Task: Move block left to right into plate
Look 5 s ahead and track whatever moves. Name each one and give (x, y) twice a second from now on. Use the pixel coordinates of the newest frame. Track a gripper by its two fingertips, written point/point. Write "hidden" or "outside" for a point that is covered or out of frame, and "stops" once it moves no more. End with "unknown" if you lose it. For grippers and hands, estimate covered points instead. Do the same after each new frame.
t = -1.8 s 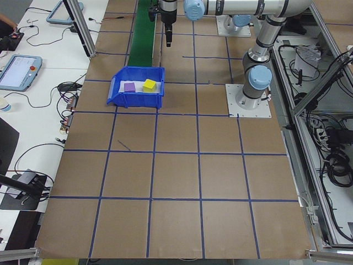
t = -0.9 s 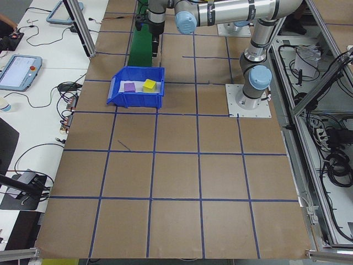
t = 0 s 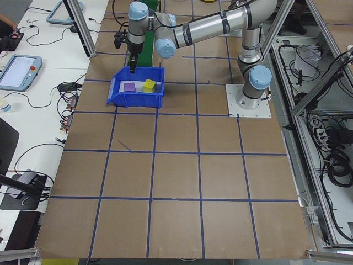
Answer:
purple block: (130, 88) (130, 88) (130, 88) (130, 88) (127, 73) (124, 55) (125, 45) (134, 50) (139, 53) (140, 54) (141, 55)
robot's left gripper: (132, 73)/(134, 62) (127, 82)/(129, 71) (127, 89)/(129, 79) (129, 93)/(130, 83) (130, 92)/(130, 89) (120, 73)/(120, 69) (129, 42)/(129, 38) (136, 51)/(137, 47) (141, 58)/(141, 52) (142, 60)/(142, 50) (140, 53)/(140, 42)

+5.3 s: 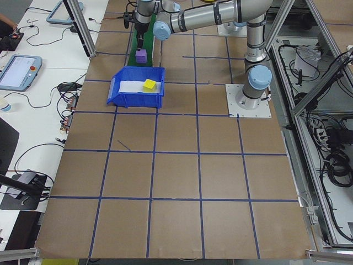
purple block: (141, 56) hidden hidden hidden hidden hidden hidden (144, 31) (144, 29) (145, 27) hidden
yellow block: (149, 86) (149, 86) (149, 86) (149, 86) (149, 86) (149, 86) (149, 86) (149, 86) (149, 86) (148, 82) (141, 63)
robot's left gripper: (137, 49)/(137, 38) (129, 61)/(130, 49) (138, 78)/(141, 67) (142, 80)/(146, 70) (144, 83)/(148, 75) (146, 87)/(150, 77) (146, 88)/(150, 79) (147, 90)/(151, 81) (150, 92)/(153, 83) (148, 90)/(151, 84) (136, 72)/(139, 66)

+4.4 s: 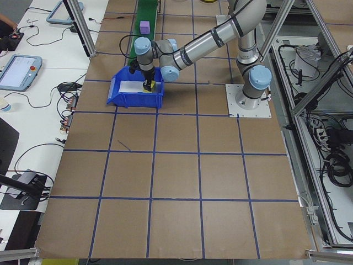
purple block: (145, 27) hidden hidden hidden hidden hidden hidden hidden (147, 9) hidden hidden
yellow block: (149, 86) (142, 66) (136, 46) (136, 45) (138, 52) (140, 56) (140, 53) (140, 50) (140, 47) (141, 44) (141, 41)
robot's left gripper: (150, 91)/(152, 85) (138, 78)/(140, 72) (135, 46)/(138, 41) (138, 50)/(140, 44) (137, 57)/(142, 48) (138, 58)/(142, 48) (139, 49)/(143, 39) (152, 42)/(155, 31) (167, 42)/(169, 32) stops
robot's right gripper: outside outside outside (145, 2)/outside (143, 6)/(145, 5) (144, 9)/(146, 7) (144, 10)/(146, 8) (145, 10)/(146, 8) (147, 12)/(148, 10) (151, 8)/(151, 7) outside

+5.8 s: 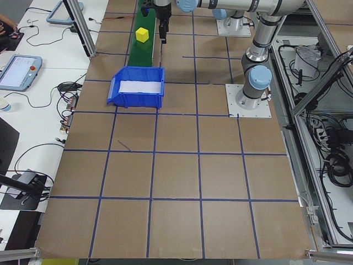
yellow block: (142, 35) (143, 32) (143, 29) (143, 26) (143, 23) (144, 20) (144, 18) (145, 15) hidden hidden hidden
robot's right gripper: outside outside outside outside outside (139, 3)/(145, 2) (138, 8)/(144, 7) (138, 11)/(144, 10) (138, 14)/(144, 13) (144, 17)/(146, 15) (151, 5)/(153, 2)

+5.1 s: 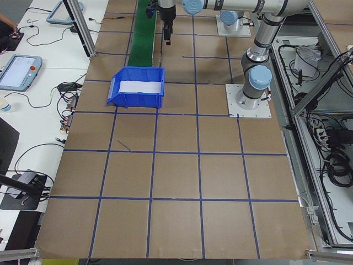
robot's right gripper: (156, 1)/outside outside outside outside outside outside outside outside outside stops

